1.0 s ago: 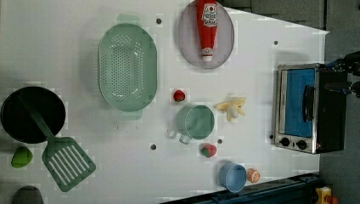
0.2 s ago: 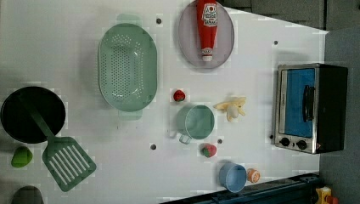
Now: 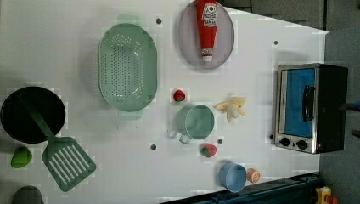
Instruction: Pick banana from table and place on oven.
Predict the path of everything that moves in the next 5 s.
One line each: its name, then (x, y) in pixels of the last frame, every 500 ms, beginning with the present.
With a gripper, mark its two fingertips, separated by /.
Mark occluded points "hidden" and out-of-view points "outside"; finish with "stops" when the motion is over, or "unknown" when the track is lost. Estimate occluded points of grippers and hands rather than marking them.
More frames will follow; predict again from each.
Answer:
peeled toy banana: (232, 108) (232, 108) (232, 108) (232, 109) (233, 107) (248, 106) (305, 107) (351, 105) (353, 113) (347, 117) (339, 112)
black robot gripper: (339, 107)/(352, 133) (258, 100)/(273, 118) (234, 101)/(248, 118) (225, 103)/(239, 118) (223, 103)/(235, 113) (238, 104)/(249, 111) (295, 103)/(308, 112) outside (344, 111)/(357, 120) (337, 114)/(350, 123) (343, 103)/(355, 117)

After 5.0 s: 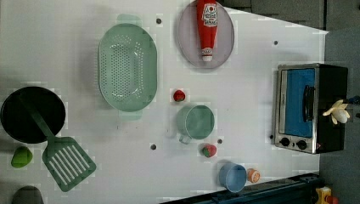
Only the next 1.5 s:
black robot gripper: (344, 101)/(356, 116) outside outside (318, 87)/(332, 111)

